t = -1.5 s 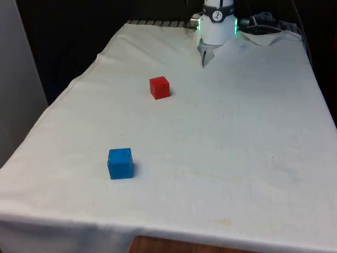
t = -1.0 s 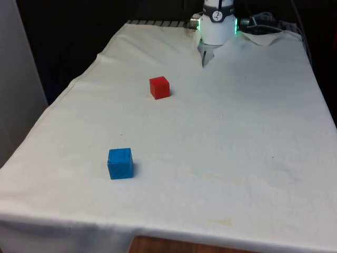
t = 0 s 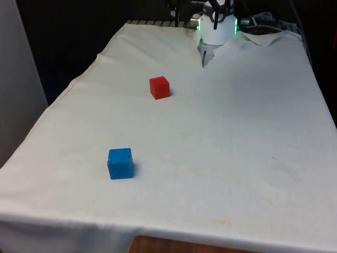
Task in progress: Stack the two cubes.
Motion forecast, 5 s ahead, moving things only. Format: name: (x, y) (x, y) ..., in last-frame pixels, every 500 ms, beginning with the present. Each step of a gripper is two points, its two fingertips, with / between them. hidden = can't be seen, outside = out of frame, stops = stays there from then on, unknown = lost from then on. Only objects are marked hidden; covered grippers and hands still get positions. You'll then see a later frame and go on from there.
black two-finger gripper: (176, 26)/(215, 29) (171, 43)/(211, 46) (166, 60)/(208, 64) (163, 74)/(206, 79) (162, 89)/(205, 93) (165, 101)/(208, 103) (167, 113)/(210, 111) (164, 125)/(207, 121) (154, 134)/(196, 129) (133, 141)/(175, 135) (124, 146)/(166, 140)

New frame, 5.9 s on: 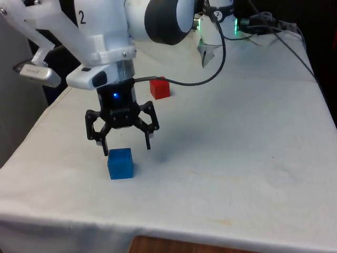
blue cube: (121, 163) (119, 165) (118, 166) (118, 166) (118, 166) (118, 166) (118, 166) (116, 163) (113, 158) (108, 146) (104, 132)
black two-finger gripper: (106, 155)/(149, 149) (100, 156)/(142, 150) (95, 158)/(136, 152) (97, 159)/(137, 154) (100, 161)/(139, 157) (99, 162)/(138, 159) (98, 163)/(137, 163) (97, 162)/(132, 164) (97, 160)/(124, 161) (93, 149)/(117, 150) (89, 135)/(114, 137)

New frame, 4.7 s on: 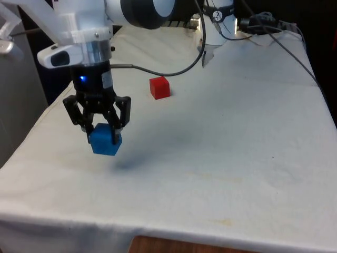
blue cube: (105, 139) (103, 127) (103, 114) (108, 104) (113, 100) (115, 100) (117, 95) (122, 88) (129, 79) (135, 68) (139, 59)
black two-finger gripper: (91, 143)/(115, 144) (88, 130)/(113, 132) (88, 118)/(112, 119) (93, 108)/(118, 108) (97, 104)/(123, 104) (100, 103)/(125, 103) (101, 98)/(127, 98) (107, 90)/(133, 91) (114, 82)/(140, 81) (121, 71)/(146, 70) (126, 61)/(150, 60)

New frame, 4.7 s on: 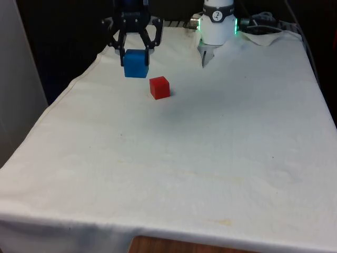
blue cube: (136, 64) (140, 55) (146, 48) (153, 43) (162, 42) (167, 44) (167, 49) (167, 54) (166, 62) (165, 70) (163, 75)
black two-finger gripper: (123, 66)/(147, 65) (128, 57)/(152, 56) (134, 50)/(157, 49) (142, 46)/(164, 44) (152, 45)/(173, 42) (157, 47)/(178, 44) (157, 52)/(177, 50) (157, 56)/(176, 55) (156, 64)/(175, 64) (154, 71)/(173, 72) (151, 75)/(173, 77)

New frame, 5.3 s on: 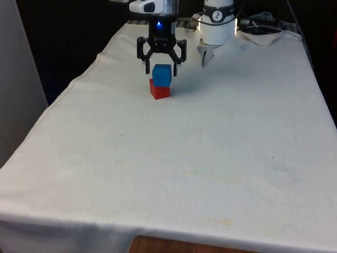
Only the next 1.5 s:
black two-finger gripper: (147, 73)/(175, 76) (145, 71)/(175, 74) (146, 61)/(178, 62) (150, 50)/(183, 50)

